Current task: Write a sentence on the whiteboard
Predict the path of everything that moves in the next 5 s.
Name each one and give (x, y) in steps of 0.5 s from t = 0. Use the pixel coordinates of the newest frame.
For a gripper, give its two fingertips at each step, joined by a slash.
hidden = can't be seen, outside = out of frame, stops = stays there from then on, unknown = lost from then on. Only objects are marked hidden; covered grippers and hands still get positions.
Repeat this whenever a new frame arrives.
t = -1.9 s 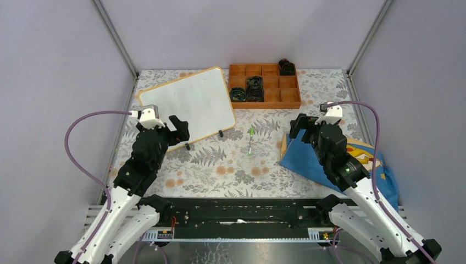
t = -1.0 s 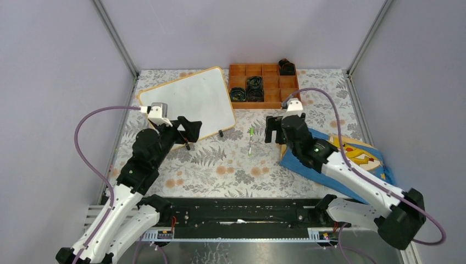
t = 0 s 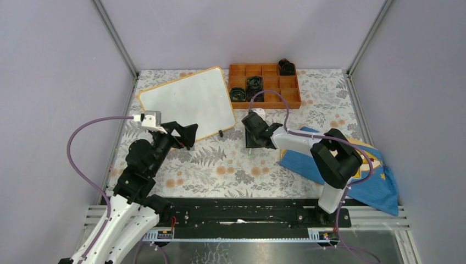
yellow-framed whiteboard: (189, 109) (189, 109) (189, 109) (189, 109) (189, 109) (189, 109) (189, 108) (189, 108) (192, 108) (209, 111) (225, 116)
robot's left gripper: (178, 122)/(197, 124) (178, 122)/(197, 124) (178, 108)/(191, 102) (181, 112)/(189, 101) (176, 113)/(184, 104) (174, 114)/(182, 104) (174, 114)/(182, 105) (175, 114)/(182, 105) (175, 116)/(183, 107) (175, 128)/(188, 120) (162, 134)/(180, 127)
robot's right gripper: (248, 144)/(255, 143) (244, 143)/(256, 142) (240, 131)/(254, 129) (223, 146)/(235, 143) (217, 140)/(228, 138) (216, 137)/(226, 135) (218, 135)/(225, 133) (220, 133)/(223, 133) (222, 134)/(225, 134) (238, 142)/(241, 141) (253, 150)/(256, 149)

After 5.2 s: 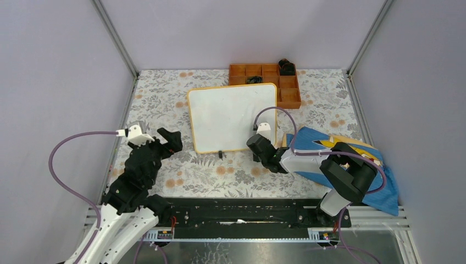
robot's left gripper: (160, 139)/(179, 132) (159, 134)/(179, 129) (157, 133)/(178, 128) (157, 133)/(179, 128) (158, 133)/(179, 128) (159, 133)/(180, 128) (170, 128)/(191, 125) stops
robot's right gripper: (256, 151)/(259, 151) (256, 151)/(258, 150) (252, 148)/(254, 148) (251, 148)/(254, 148) (250, 151)/(255, 149) (249, 148)/(260, 145) (262, 159)/(273, 157) (259, 156)/(267, 155) (260, 153)/(268, 152) (260, 153)/(266, 152) (263, 155)/(265, 154)

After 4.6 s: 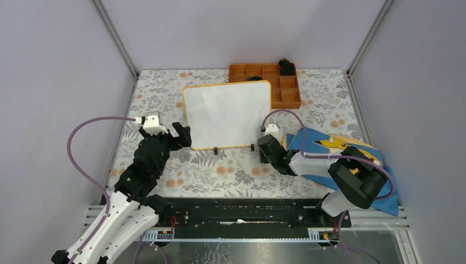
white marker pen: hidden hidden (269, 161) (270, 167) (270, 168) (270, 168) (270, 169) (260, 164) (245, 154) (234, 151) (231, 149)
green marker cap: hidden hidden (266, 151) (266, 156) hidden hidden hidden hidden (234, 139) (228, 138) (226, 136)
robot's left gripper: (168, 129)/(189, 127) (169, 129)/(190, 127) (169, 129)/(190, 127) (170, 130)/(191, 128) (170, 130)/(191, 128) (171, 130)/(192, 128) (170, 130)/(191, 128) (171, 129)/(192, 128) (200, 128)/(214, 130) (209, 129)/(219, 134) (217, 131)/(224, 138)
robot's right gripper: (261, 153)/(265, 152) (266, 158)/(268, 157) (272, 174)/(274, 174) (268, 177)/(279, 175) (264, 168)/(272, 167) (266, 168)/(272, 167) (268, 167)/(269, 167) (263, 170)/(265, 169) (247, 153)/(248, 152) (231, 152)/(232, 151) (230, 150)/(231, 149)

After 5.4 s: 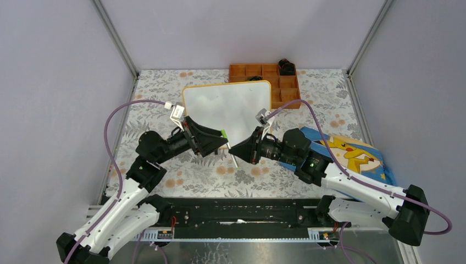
white marker pen: (230, 149) (229, 150) (228, 151) (227, 153) (225, 155) (234, 161) (250, 162) (280, 158) (302, 155) stops
green marker cap: (224, 135) (223, 135) (222, 136) (221, 138) (219, 140) (214, 134) (211, 128) hidden hidden hidden hidden
robot's left gripper: (224, 133)/(228, 139) (226, 134)/(229, 138) (227, 136)/(228, 137) (225, 138)/(226, 138) (223, 138)/(224, 139) (222, 138)/(223, 138) (215, 125)/(216, 125) (246, 160)/(248, 160) (267, 164)/(269, 165) (266, 168)/(268, 168) (265, 169)/(268, 170)
robot's right gripper: (229, 150)/(230, 149) (229, 150)/(229, 149) (227, 152)/(228, 151) (220, 154)/(224, 148) (218, 152)/(218, 152) (226, 155)/(226, 155) (246, 154)/(246, 154) (284, 149)/(284, 149) (300, 148)/(300, 148) stops

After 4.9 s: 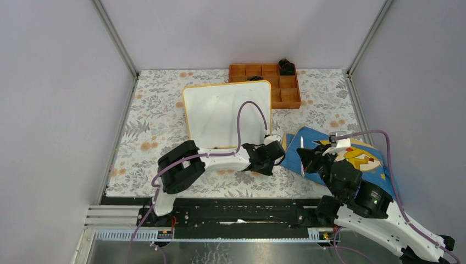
white marker pen: (302, 156) (303, 157) (276, 152) (247, 159) (240, 162) (242, 162) (245, 160) (245, 160) (241, 155) (233, 139) (231, 130)
robot's left gripper: (265, 169)/(268, 170) (260, 169)/(269, 171) (238, 143)/(252, 145) (232, 146)/(239, 155) (232, 143)/(238, 153) (242, 143)/(245, 151) (244, 146)/(243, 151) (243, 149)/(243, 150) (240, 147)/(240, 148) (227, 127)/(227, 127) (224, 121)/(224, 121)
robot's right gripper: (299, 148)/(300, 148) (300, 149)/(300, 149) (271, 147)/(271, 147) (238, 154)/(239, 154) (231, 160)/(231, 160) (235, 158)/(235, 158) (239, 156)/(239, 156) (238, 157)/(238, 156) (236, 159)/(237, 154) (236, 142)/(240, 133) (233, 130)/(237, 125)

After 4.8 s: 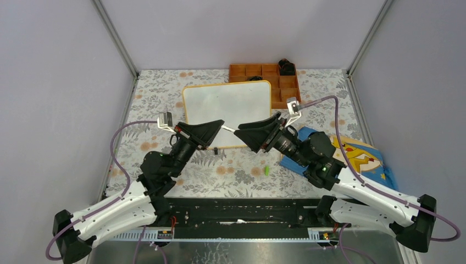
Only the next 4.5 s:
white marker pen: (232, 130) (230, 129) (229, 128) (229, 128) (229, 128) (228, 128) (238, 126) (250, 123) (260, 124) (266, 132)
robot's left gripper: (223, 120)/(223, 120) (224, 121)/(224, 120) (224, 121)/(224, 121) (223, 120)/(223, 120) (224, 122)/(224, 121) (221, 120)/(221, 120) (221, 120)/(221, 120) (219, 126)/(217, 120) (180, 122)/(197, 118) (182, 129)/(200, 125)
robot's right gripper: (235, 130)/(239, 125) (232, 129)/(235, 126) (233, 128)/(235, 126) (232, 128)/(234, 126) (233, 125)/(235, 123) (232, 126)/(233, 124) (232, 126)/(233, 125) (235, 125)/(236, 124) (264, 120)/(266, 120) (263, 128)/(265, 127)

